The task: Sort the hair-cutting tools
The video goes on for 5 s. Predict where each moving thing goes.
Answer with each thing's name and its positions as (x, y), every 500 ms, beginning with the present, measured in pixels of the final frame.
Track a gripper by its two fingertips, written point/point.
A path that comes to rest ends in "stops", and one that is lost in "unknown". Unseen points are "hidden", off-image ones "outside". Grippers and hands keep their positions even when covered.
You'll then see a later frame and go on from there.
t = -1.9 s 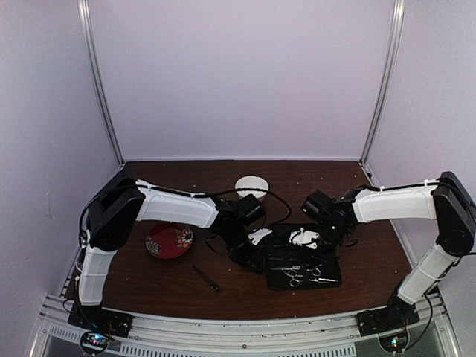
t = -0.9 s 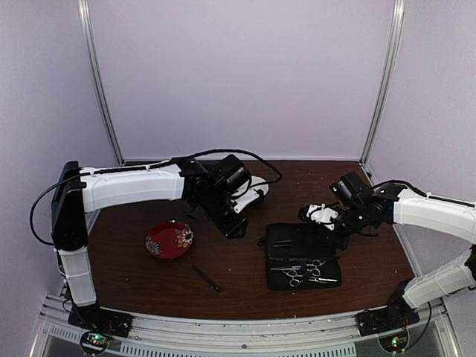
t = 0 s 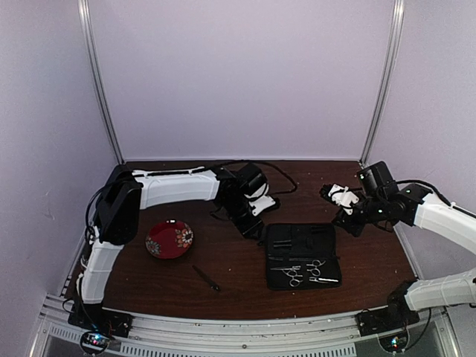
long black hair clip: (276, 241) (276, 241) (276, 241) (264, 242) (253, 262) (243, 265) (239, 263) (239, 263) (239, 263) (239, 263) (241, 267)
robot's left gripper: (252, 231)/(259, 239) (255, 236)/(261, 243) (256, 238)/(261, 243) (248, 244)/(251, 247) (233, 268)/(235, 271) (225, 268)/(229, 270) (216, 258)/(223, 264) (223, 254)/(229, 264) (222, 254)/(228, 264) (222, 263)/(225, 268) (225, 271)/(227, 273)

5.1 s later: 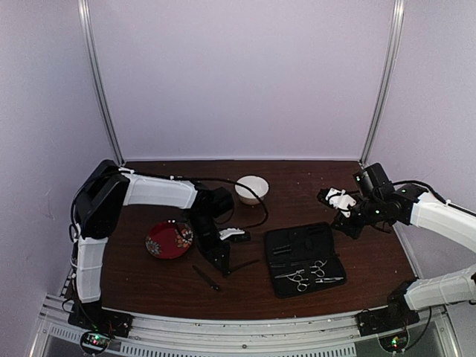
long black hair clip: (241, 267) (242, 271) (240, 271) (241, 271) (242, 271) (242, 271) (242, 271) (242, 269) (241, 264) (248, 238) (268, 220)
robot's left gripper: (224, 272)/(226, 273) (225, 278)/(230, 279) (216, 263)/(222, 267) (223, 260)/(230, 267) (224, 268)/(231, 274) (225, 274)/(229, 278) (225, 274)/(230, 279) (225, 277)/(230, 281) (226, 274)/(227, 275) (227, 242)/(228, 243) (251, 231)/(252, 232)

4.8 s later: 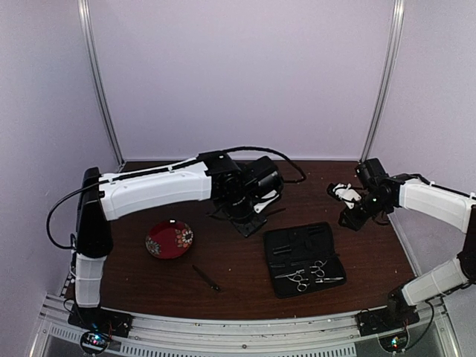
long black hair clip: (268, 214) (269, 230) (273, 238) (273, 238) (277, 241) (282, 240) (286, 241) stops
robot's left gripper: (248, 226)/(249, 227) (250, 236)/(250, 237) (251, 243)/(252, 244) (253, 244)/(254, 245) (257, 246)/(257, 246) (265, 244)/(266, 245) (271, 243)/(272, 243) stops
robot's right gripper: (340, 223)/(345, 218) (343, 224)/(348, 220) (339, 238)/(343, 235) (337, 244)/(342, 241) (336, 246)/(341, 243) (334, 250)/(339, 247) (334, 250)/(339, 247) (334, 248)/(338, 245) (328, 246)/(333, 242) (337, 241)/(343, 237) (331, 245)/(337, 241)

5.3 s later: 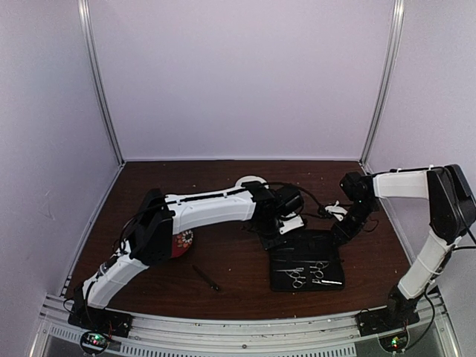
robot's left gripper: (274, 244)/(274, 244) (277, 243)/(277, 244) (273, 244)/(274, 245) (272, 245)/(272, 246) (275, 243)/(278, 248) (263, 236)/(269, 247) (266, 236)/(266, 237) (272, 242)/(273, 242) (280, 243)/(280, 243) (285, 242)/(287, 243) (276, 236)/(282, 240)
robot's right gripper: (332, 245)/(337, 241) (343, 230)/(349, 225) (336, 241)/(342, 237) (328, 237)/(333, 233) (326, 238)/(332, 234) (334, 230)/(340, 226) (337, 237)/(343, 233) (335, 242)/(341, 238) stops

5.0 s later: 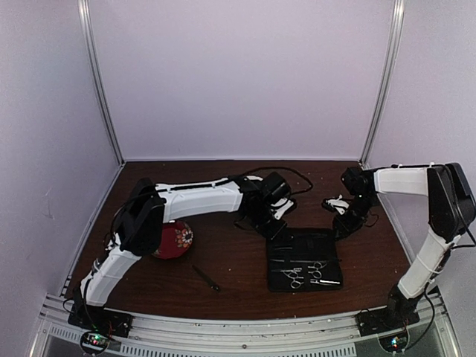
long black hair clip: (206, 278) (206, 278) (206, 278) (206, 278) hidden hidden (216, 267) (227, 259) (232, 262) (234, 255) (234, 256)
robot's left gripper: (274, 235)/(280, 240) (227, 184)/(241, 196) (178, 219)/(190, 229) (162, 174)/(183, 183) (162, 179)/(182, 186) (163, 177)/(183, 184) (165, 178)/(182, 184) (166, 174)/(182, 182) (169, 175)/(184, 182) stops
robot's right gripper: (334, 239)/(340, 235) (334, 218)/(340, 211) (272, 258)/(272, 247) (222, 291)/(220, 279) (218, 288)/(217, 277) (218, 289)/(217, 282) (222, 283)/(221, 282) (247, 263)/(247, 262) (253, 261)/(253, 259) (258, 255)/(258, 250) (253, 253)/(254, 247)

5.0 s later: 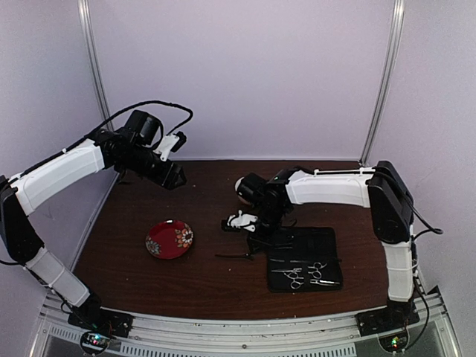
long black hair clip: (234, 256) (234, 256) (234, 256) (234, 256) (234, 256) (234, 256) (241, 248) (294, 224) (337, 237) (337, 244) (333, 245)
robot's left gripper: (170, 175)/(185, 182) (170, 175)/(185, 182) (170, 175)/(185, 182) (170, 175)/(186, 182) (171, 175)/(186, 183) (171, 175)/(186, 183) (172, 176)/(187, 183) (183, 188)/(195, 196) (227, 240)/(235, 248) (247, 245)/(247, 245) (251, 252)/(251, 252)
robot's right gripper: (253, 253)/(254, 247) (253, 258)/(255, 252) (250, 261)/(254, 253) (250, 264)/(253, 257) (252, 264)/(256, 257) (250, 263)/(253, 258) (257, 251)/(258, 250) (314, 225)/(314, 224) (360, 243)/(361, 242) (356, 244)/(356, 243) (346, 246)/(347, 245)

